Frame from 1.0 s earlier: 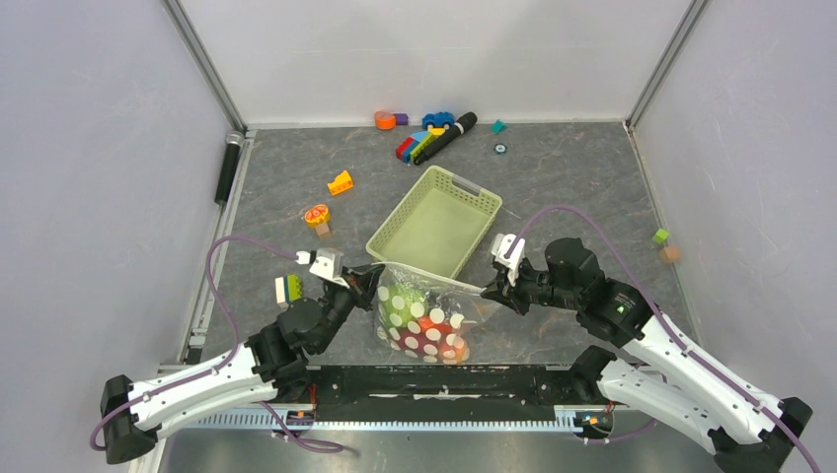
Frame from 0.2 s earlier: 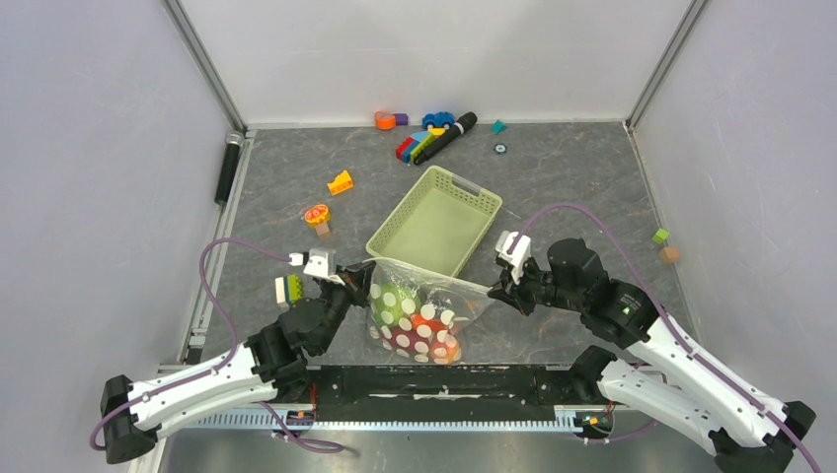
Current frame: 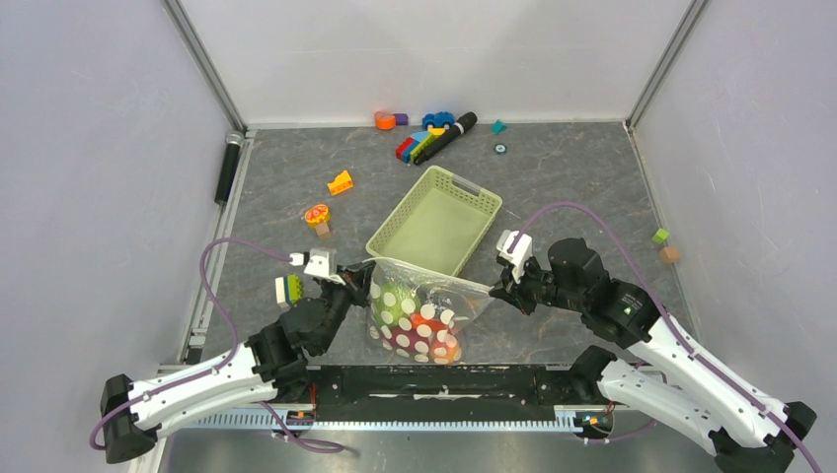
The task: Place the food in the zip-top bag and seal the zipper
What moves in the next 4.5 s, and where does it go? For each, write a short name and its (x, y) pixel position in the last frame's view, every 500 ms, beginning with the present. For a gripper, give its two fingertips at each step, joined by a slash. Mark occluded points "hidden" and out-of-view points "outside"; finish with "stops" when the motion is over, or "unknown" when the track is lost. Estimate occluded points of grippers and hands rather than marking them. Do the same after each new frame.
polka-dot zip-top bag with food: (422, 307) (425, 308) (428, 308) (435, 316) (461, 305) (500, 282) (534, 261) (557, 246) stops
light green plastic basket: (434, 225) (434, 225) (434, 225) (434, 225) (437, 220) (440, 213) stops
robot's left gripper: (372, 259)/(372, 259) (374, 260)/(374, 260) (382, 263)/(382, 263) (400, 270)/(400, 270) (385, 261)/(415, 278) (382, 260)/(413, 275) (380, 260)/(411, 273) (377, 260)/(409, 273) (360, 252)/(396, 256) (326, 247)/(366, 240)
robot's right gripper: (492, 288)/(492, 288) (496, 283)/(496, 283) (483, 302)/(502, 265) (458, 309)/(470, 274) (476, 283)/(476, 283) (537, 258)/(537, 258) (584, 234)/(584, 234) (603, 234)/(643, 243) (566, 234)/(609, 237) (560, 239)/(601, 240)

